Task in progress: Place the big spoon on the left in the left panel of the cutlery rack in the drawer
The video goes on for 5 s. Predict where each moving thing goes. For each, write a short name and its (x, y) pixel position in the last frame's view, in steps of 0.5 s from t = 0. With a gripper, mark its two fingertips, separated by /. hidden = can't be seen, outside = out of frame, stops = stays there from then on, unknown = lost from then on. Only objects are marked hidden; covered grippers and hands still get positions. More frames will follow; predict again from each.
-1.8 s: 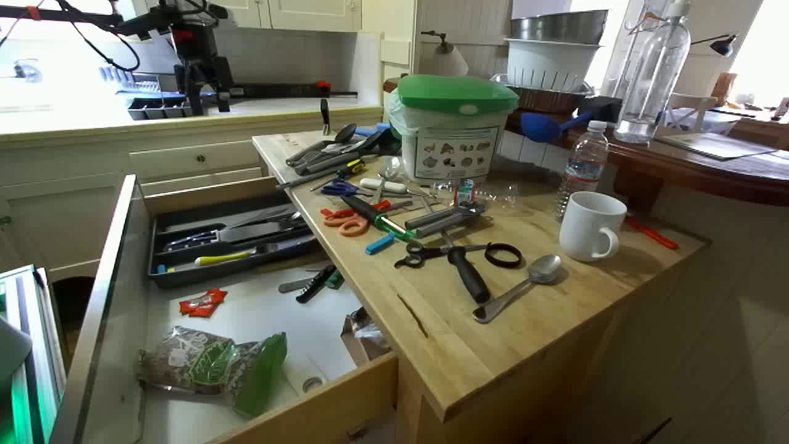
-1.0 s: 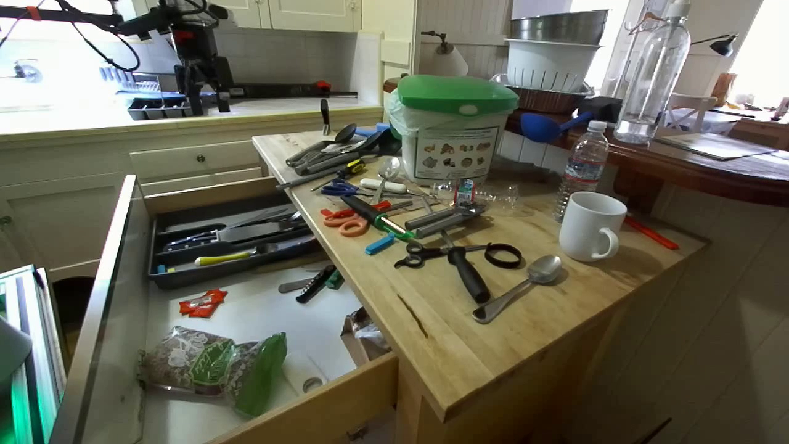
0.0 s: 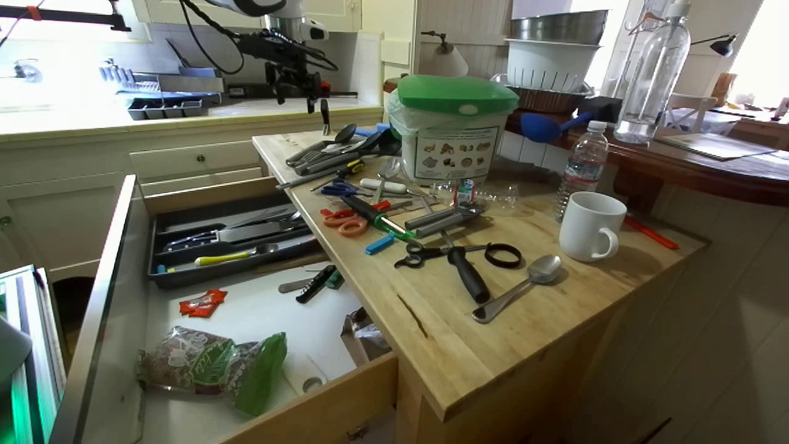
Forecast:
large grey serving spoon: (323, 144) (323, 144) (323, 144) (323, 144) (323, 144) (314, 129) (298, 102) (241, 96) (205, 128) (191, 144) (189, 158)
gripper: (311, 113)/(283, 105) (319, 124)/(291, 116) (328, 135)/(300, 131) (331, 145)/(305, 140) (332, 150)/(313, 146) (329, 149)/(323, 148) (303, 109)/(297, 108) (249, 101)/(240, 99) (210, 136)/(199, 133) (195, 154)/(185, 151) (191, 169)/(185, 165)

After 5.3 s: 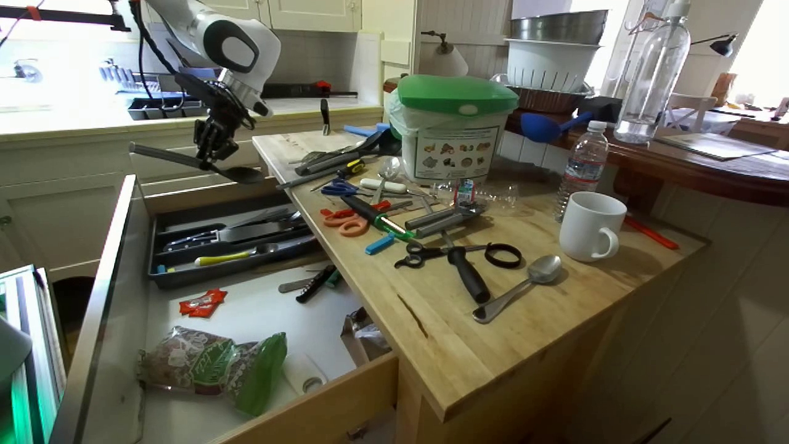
large grey serving spoon: (197, 163) (199, 162) (201, 171) (207, 184) (206, 188) (205, 193) (201, 195) (219, 197) (235, 198) (230, 200) (225, 203)
gripper: (204, 171)/(199, 167) (206, 169)/(201, 165) (203, 178)/(199, 174) (225, 194)/(221, 192) (242, 196)/(238, 195) (232, 196)/(228, 195) (211, 197)/(209, 197) (235, 198)/(233, 199) (248, 198)/(245, 199) (247, 198)/(245, 199) (230, 204)/(230, 204)

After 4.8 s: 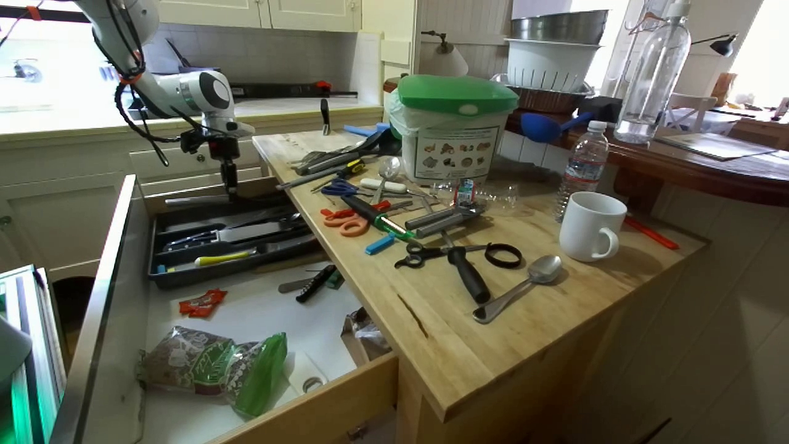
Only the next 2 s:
large grey serving spoon: (226, 201) (224, 205) (233, 203) (237, 213) (236, 218)
gripper: (236, 201)/(235, 202) (234, 204)/(234, 205) (247, 202)/(246, 204) (250, 197)/(245, 202) (250, 186)/(239, 196)

